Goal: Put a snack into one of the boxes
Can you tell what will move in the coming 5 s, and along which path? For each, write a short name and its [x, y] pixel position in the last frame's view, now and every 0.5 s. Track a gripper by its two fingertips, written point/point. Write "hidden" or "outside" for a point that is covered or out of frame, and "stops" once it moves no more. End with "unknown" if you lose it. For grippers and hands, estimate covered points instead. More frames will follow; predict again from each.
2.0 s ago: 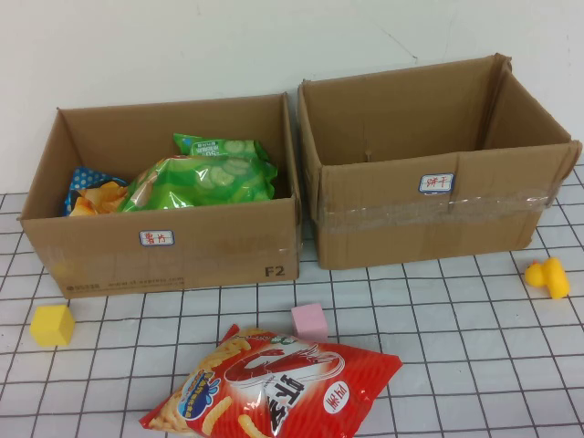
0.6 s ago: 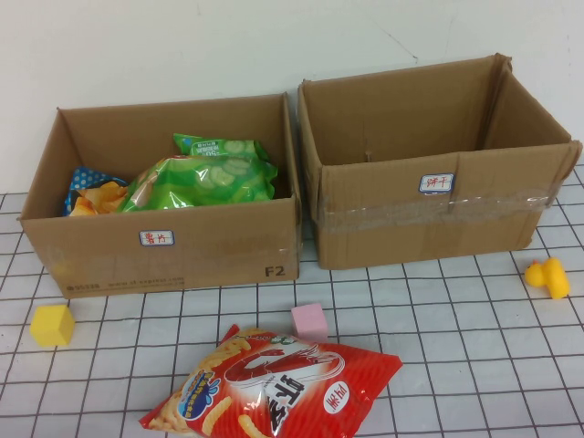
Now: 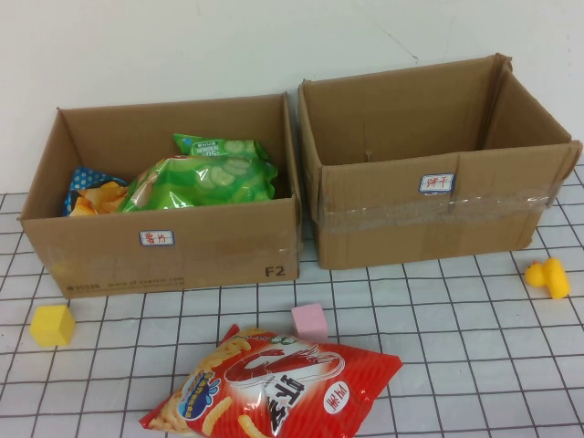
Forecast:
red shrimp snack bag: [272, 390] [272, 390] [272, 390] [272, 390] [272, 390] [272, 390] [267, 394] [261, 396] [256, 392] [238, 360] [217, 253]
robot's left gripper: outside outside [109, 411]/[109, 411] [131, 397]/[131, 397] outside [260, 397]/outside [311, 399]/outside [301, 401]/outside [276, 386]/outside [240, 356]/[252, 378] [252, 250]/[270, 271]

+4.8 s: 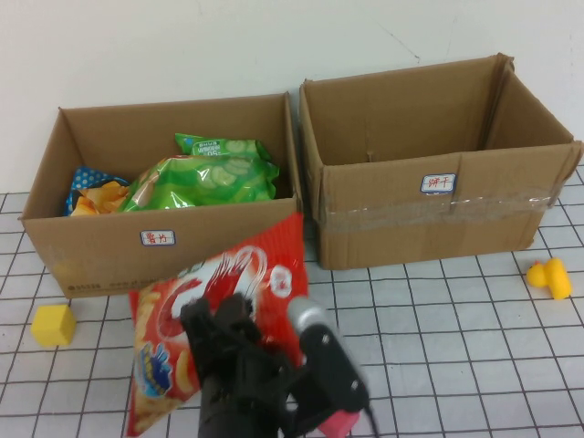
red shrimp snack bag: [219, 320] [214, 153] [143, 80] [167, 133] [158, 142] hidden hidden [151, 148] stops
robot's left gripper: [235, 309]/[250, 328] [226, 121]/[249, 147] [156, 12]/[175, 41] [181, 107]/[189, 130] [162, 99]/[198, 154] [183, 56]/[193, 67] outside [110, 129]/[110, 129] [155, 175]/[156, 175] [82, 269]/[82, 269] outside

